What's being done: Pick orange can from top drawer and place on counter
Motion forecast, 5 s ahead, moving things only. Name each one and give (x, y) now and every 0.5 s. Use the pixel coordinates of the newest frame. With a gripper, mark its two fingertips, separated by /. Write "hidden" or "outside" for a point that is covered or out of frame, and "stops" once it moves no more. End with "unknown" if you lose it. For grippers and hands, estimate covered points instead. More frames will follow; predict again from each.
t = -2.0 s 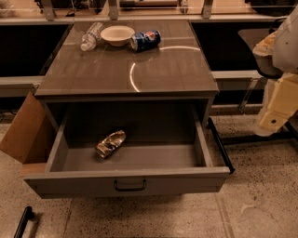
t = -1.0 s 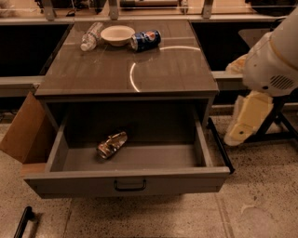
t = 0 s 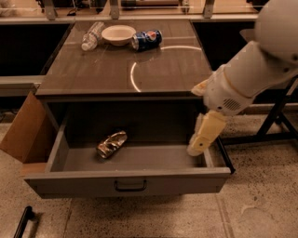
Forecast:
robot gripper: (191, 91)/(191, 153) (170, 98)/(173, 154) (152, 102)/(158, 155) (151, 103)/(157, 155) (142, 103)/(156, 156) (133, 104)/(155, 155) (124, 107)/(155, 154) (121, 109)/(153, 154) (117, 113)/(152, 153) (114, 117)/(147, 155) (109, 120)/(143, 155)

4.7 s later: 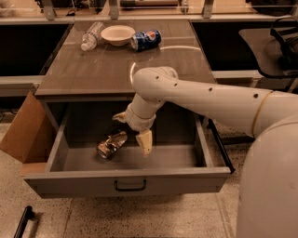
crumpled orange can: (112, 144) (112, 144) (112, 144) (112, 144) (112, 144) (112, 146) (112, 151) (121, 147) (130, 143) (138, 138) (147, 128)
robot gripper: (113, 118)/(146, 155) (108, 121)/(142, 156) (105, 123)/(140, 156) (102, 125)/(138, 158) (102, 129)/(135, 159) (105, 135)/(131, 159) (110, 142)/(124, 155) (120, 138)/(134, 154) (130, 132)/(143, 152) (140, 126)/(151, 147) (149, 116)/(160, 139)

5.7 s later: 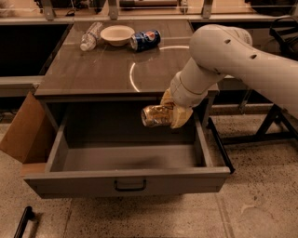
crumpled orange can: (160, 115) (164, 110) (172, 95) (176, 81) (176, 73) (172, 67) (168, 64) (165, 61) (162, 59) (163, 64) (163, 66)
robot gripper: (162, 103)/(173, 127) (166, 98)/(176, 123) (175, 84)/(184, 108) (179, 70)/(187, 95) (179, 62)/(185, 87) (176, 57)/(181, 81) (172, 53)/(176, 78) (169, 50)/(173, 75) (166, 47)/(170, 72) (166, 37)/(175, 78) (176, 32)/(184, 77)

